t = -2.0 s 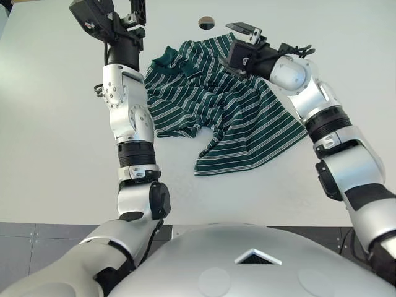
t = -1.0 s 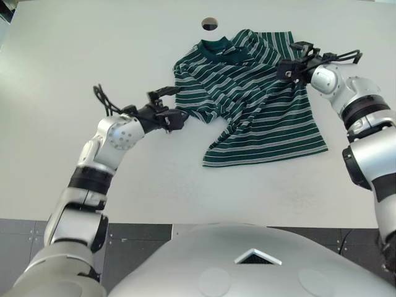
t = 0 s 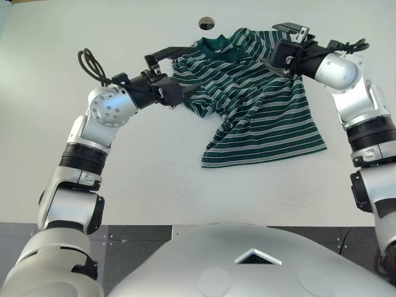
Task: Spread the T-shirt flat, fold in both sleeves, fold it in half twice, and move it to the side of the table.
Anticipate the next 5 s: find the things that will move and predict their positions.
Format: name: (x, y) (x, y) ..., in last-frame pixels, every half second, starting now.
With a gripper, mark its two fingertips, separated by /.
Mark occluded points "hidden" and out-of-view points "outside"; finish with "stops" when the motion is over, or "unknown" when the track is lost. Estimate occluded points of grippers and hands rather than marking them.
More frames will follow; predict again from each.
green striped T-shirt: (252, 101) (251, 101) (239, 100) (211, 97) (182, 94) (205, 119) (224, 139) stops
left gripper: (194, 49)/(202, 84) (191, 49)/(201, 81) (161, 49)/(174, 73) (97, 24)/(123, 36) (34, 0)/(72, 0) (67, 0)/(103, 0) (94, 3)/(130, 8) (107, 37)/(140, 60) (130, 121)/(152, 130) (127, 121)/(141, 121) (140, 107)/(149, 107)
right gripper: (272, 27)/(261, 60) (274, 25)/(262, 59) (265, 38)/(254, 70) (249, 61)/(241, 91) (233, 85)/(228, 112) (250, 130)/(250, 158) (261, 158)/(265, 187) (255, 116)/(256, 152) (254, 95)/(248, 129) (253, 98)/(247, 131) (253, 100)/(247, 132)

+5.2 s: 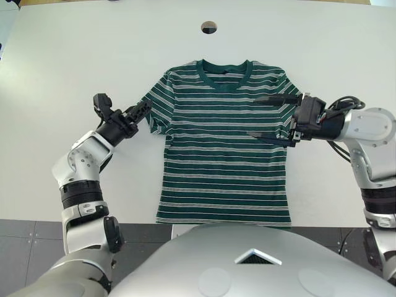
left gripper: (145, 102)/(152, 101) (147, 99)/(151, 101) (147, 100)/(150, 102) (147, 105)/(149, 107) (144, 106)/(147, 108) (140, 98)/(143, 101) (153, 89)/(156, 92) (173, 86)/(177, 90) (194, 86)/(198, 90) (154, 47)/(169, 49) (114, 8)/(140, 8)
right gripper: (252, 101)/(246, 132) (253, 100)/(247, 132) (251, 97)/(245, 129) (249, 96)/(243, 128) (246, 95)/(239, 127) (245, 93)/(238, 125) (244, 94)/(238, 126) (249, 88)/(241, 119) (256, 79)/(244, 110) (283, 86)/(271, 107) (310, 93)/(297, 103)

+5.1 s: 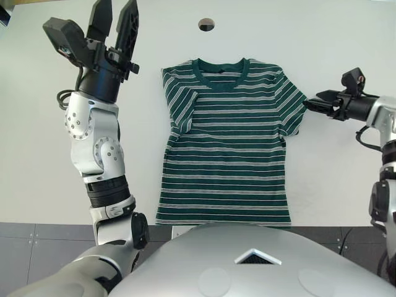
left gripper: (106, 0)/(134, 0) (113, 0)/(138, 0) (116, 5)/(139, 5) (117, 12)/(138, 13) (119, 16)/(138, 16) (118, 22)/(136, 21) (120, 24)/(140, 25) (126, 53)/(143, 60) (147, 172)/(145, 189) (160, 184)/(156, 198) (173, 195)/(168, 208)
right gripper: (316, 95)/(302, 103) (305, 100)/(299, 106) (298, 98)/(295, 103) (295, 91)/(291, 96) (274, 92)/(271, 97) (259, 96)/(256, 101) (247, 101)/(243, 109) (253, 120)/(250, 133) (309, 181)/(310, 197) (297, 192)/(300, 206) (285, 203)/(289, 214)

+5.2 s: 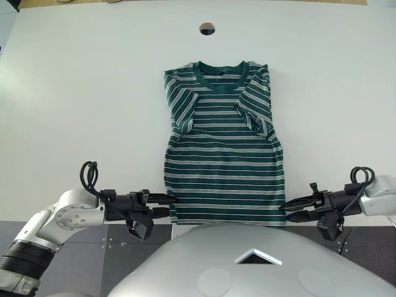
green striped T-shirt: (222, 144) (222, 144) (223, 147) (221, 120) (215, 103) (214, 103) (214, 102) (217, 108) (225, 127) (228, 134) (229, 136)
left gripper: (178, 200)/(172, 212) (179, 205)/(178, 210) (184, 212)/(183, 218) (167, 116)/(170, 123) (152, 67)/(155, 74) (149, 50)/(156, 58) (160, 58)/(166, 68) (203, 89)/(200, 99) (231, 34)/(226, 45) (161, 121)/(164, 134) (164, 161)/(163, 171)
right gripper: (280, 208)/(285, 217) (277, 212)/(278, 216) (281, 195)/(283, 200) (281, 116)/(281, 122) (271, 59)/(270, 64) (269, 48)/(260, 61) (264, 46)/(253, 71) (241, 87)/(243, 112) (226, 109)/(230, 140) (282, 114)/(280, 142) (283, 147)/(287, 168)

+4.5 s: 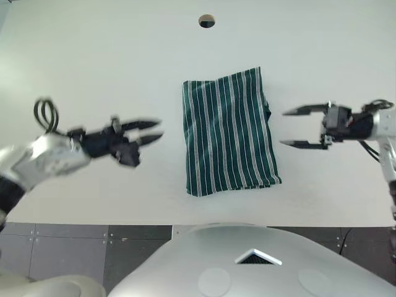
green striped T-shirt: (228, 134) (229, 136) (229, 136) (227, 144) (225, 152) (222, 158) (213, 151) (205, 144) (203, 136) (200, 124) (200, 122)
left gripper: (161, 121)/(164, 134) (164, 161)/(163, 171) (187, 155)/(186, 170) (192, 169)/(190, 179) (196, 182)/(195, 189) (197, 187)/(195, 193) (182, 162)/(180, 170) (167, 136)/(165, 147) (163, 117)/(163, 126) (155, 101)/(157, 106) (101, 82)/(106, 88)
right gripper: (282, 114)/(280, 142) (283, 147)/(287, 168) (270, 145)/(275, 165) (267, 155)/(273, 170) (265, 165)/(272, 175) (261, 169)/(268, 176) (252, 148)/(255, 156) (243, 126)/(241, 137) (236, 95)/(235, 107) (243, 73)/(244, 79) (227, 53)/(213, 104)

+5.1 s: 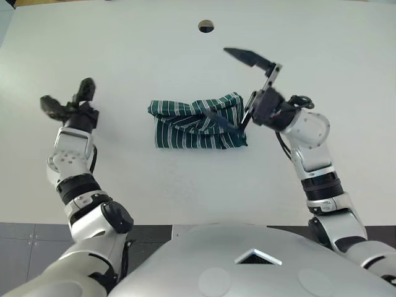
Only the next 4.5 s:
green striped T-shirt: (200, 122) (200, 122) (200, 122) (200, 122) (200, 122) (200, 120) (201, 114) (234, 105) (355, 104) (368, 106)
left gripper: (88, 78)/(93, 84) (126, 100)/(128, 109) (163, 122)/(163, 133) (192, 136)/(190, 150) (190, 125)/(187, 140) (190, 116)/(189, 133) (186, 103)/(190, 123) (160, 74)/(178, 99) (120, 39)/(158, 71) outside
right gripper: (223, 49)/(205, 112) (214, 71)/(203, 122) (204, 94)/(201, 133) (198, 110)/(199, 139) (202, 96)/(201, 127) (206, 64)/(202, 98) (208, 42)/(203, 76) (233, 75)/(236, 106) (373, 67)/(363, 102) outside

